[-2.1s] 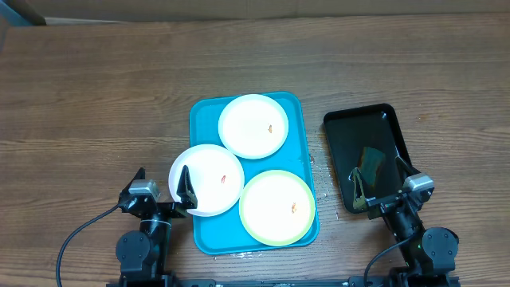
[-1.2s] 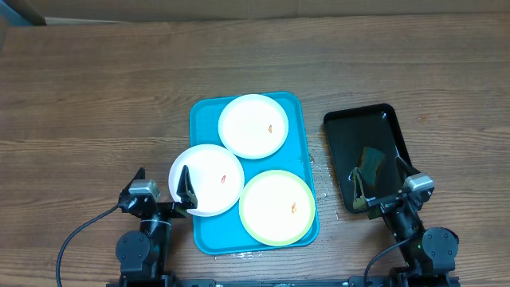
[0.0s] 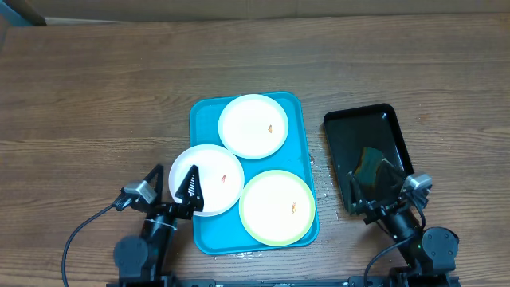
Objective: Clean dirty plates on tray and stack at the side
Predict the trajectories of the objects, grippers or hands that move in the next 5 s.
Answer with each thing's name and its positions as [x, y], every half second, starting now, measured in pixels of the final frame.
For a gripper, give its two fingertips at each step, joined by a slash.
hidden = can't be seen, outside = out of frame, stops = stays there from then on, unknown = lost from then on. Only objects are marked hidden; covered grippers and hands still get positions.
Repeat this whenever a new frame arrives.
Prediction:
robot's left gripper: [162, 165]/[194, 167] [175, 163]/[208, 169] [185, 188]/[217, 178] [168, 204]/[188, 194] [206, 194]/[212, 193] [215, 204]/[229, 202] [219, 184]/[237, 185] [206, 191]/[235, 197] [207, 191]/[236, 197] [207, 192]/[237, 197] [204, 198]/[236, 202]
robot's right gripper: [352, 173]/[386, 162] [360, 166]/[395, 161] [351, 144]/[385, 155] [350, 170]/[378, 181] [351, 167]/[378, 177] [369, 161]/[389, 171] [372, 169]/[379, 172] [373, 169]/[380, 172] [369, 185]/[370, 186] [370, 165]/[389, 171] [379, 158]/[388, 162]

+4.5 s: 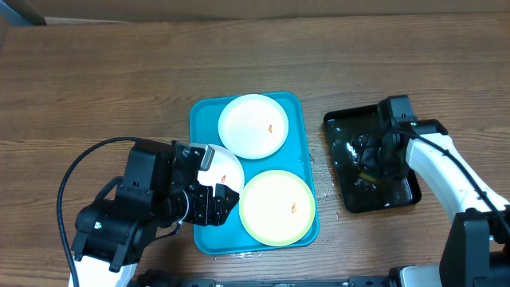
green and yellow sponge: [371, 167] [371, 170] [371, 172] [357, 171] [329, 185] [304, 198] [281, 211] [298, 202] [324, 180] [359, 163] [367, 166]
robot's left gripper: [207, 192]/[237, 197] [204, 198]/[236, 202] [210, 206]/[237, 208] [229, 215]/[240, 215] [241, 212]/[241, 212] stops
robot's right gripper: [370, 165]/[389, 171] [379, 158]/[388, 162] [380, 168]/[380, 168] [372, 158]/[373, 158] [337, 181]/[337, 181] [290, 199]/[290, 199] [285, 211]/[285, 211] [313, 193]/[313, 193] [335, 173]/[335, 173] [377, 145]/[379, 146] [363, 147]/[396, 159]

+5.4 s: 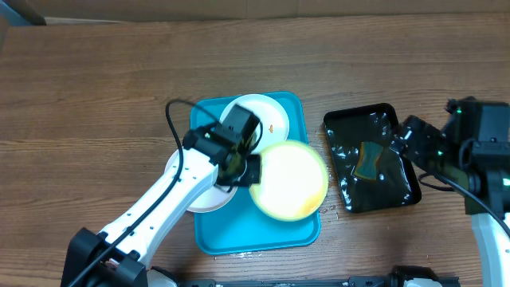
yellow plate: [288, 180] [343, 120] [359, 107] [363, 97] [363, 94] [359, 97] [356, 101] [353, 104] [240, 123] [127, 142] [110, 175]
robot's left gripper: [250, 178]/[251, 178] [297, 121]/[297, 121] [330, 107]/[330, 107] [333, 93]/[333, 93] [340, 83]/[340, 84] [342, 82]/[342, 82] [340, 84]/[340, 85] [329, 95]/[329, 95] [195, 103]/[195, 103] [85, 165]/[85, 165] [79, 203]/[92, 178]
robot's right gripper: [398, 135]/[436, 156] [402, 139]/[439, 161] [400, 144]/[438, 167] [400, 146]/[438, 168] [400, 147]/[438, 169] [400, 147]/[438, 170] [400, 147]/[438, 170] [400, 150]/[437, 173] stops

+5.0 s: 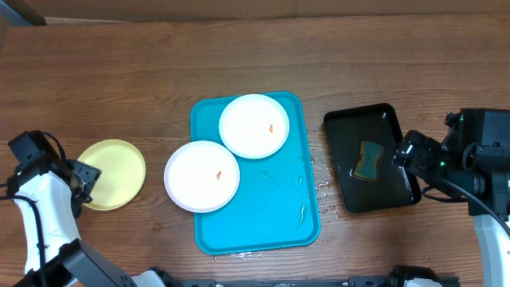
pinkish white plate: [202, 176] [202, 176] [202, 176] [202, 176] [212, 181] [233, 190] [247, 196] stops
robot's left gripper: [79, 203]/[92, 178] [145, 166]/[166, 157] [184, 155]/[205, 157] [157, 172]/[179, 168] [170, 191]/[171, 191] [208, 194]/[208, 194] [204, 192]/[225, 191] stops
robot's right gripper: [398, 152]/[438, 173] [376, 156]/[412, 166] [342, 177]/[371, 176] [337, 178]/[364, 177] [337, 177]/[364, 177] [343, 173]/[369, 174] [362, 155]/[385, 163] [372, 163]/[374, 164] [361, 154]/[383, 160] [365, 179]/[366, 179] [363, 152]/[385, 159]

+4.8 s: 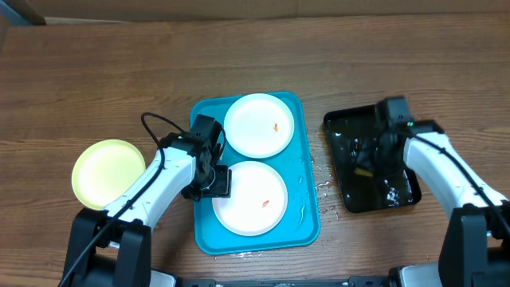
pinkish white plate: [249, 198] [249, 198] [249, 198] [251, 195] [256, 192] [260, 191] [261, 191] [261, 191] [259, 193] [263, 188] [284, 167]
pale blue plate: [259, 125] [259, 125] [259, 125] [260, 125] [265, 122] [269, 120] stops
green and yellow sponge: [366, 162] [362, 164] [361, 165] [365, 162] [330, 171] [280, 186] [274, 188] [302, 175] [340, 153] [364, 148] [365, 166]
robot's left gripper: [204, 194]/[227, 193] [204, 190]/[229, 189] [205, 188]/[226, 187] [209, 195]/[219, 195] [224, 190]/[224, 190] [226, 195]/[226, 195] [226, 196]/[226, 196] [231, 197]/[231, 197] [224, 198]/[224, 198] [222, 190]/[222, 190] [242, 166]/[243, 166]
robot's right gripper: [365, 163]/[380, 168] [368, 156]/[379, 160] [371, 163]/[372, 163] [377, 164]/[377, 164] [355, 167]/[355, 167] [274, 185]/[274, 185] [276, 191]/[276, 191] [308, 184]/[308, 184] [333, 158]/[333, 158] [380, 153]/[380, 153] [375, 154]/[402, 172]

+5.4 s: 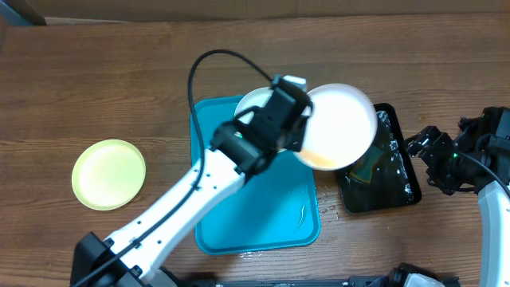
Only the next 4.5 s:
pinkish white plate: [334, 127] [361, 110] [371, 107] [362, 107] [359, 110] [347, 109] [279, 121] [158, 155] [104, 172] [108, 173]
robot's left gripper: [288, 122]/[289, 122] [318, 99]/[319, 99] [347, 98]/[348, 98] [344, 95]/[344, 95] [326, 105]/[326, 105] [328, 101]/[328, 101] [207, 118]/[207, 118] [85, 182]/[85, 182] [78, 200]/[79, 199] [104, 165]/[118, 149]

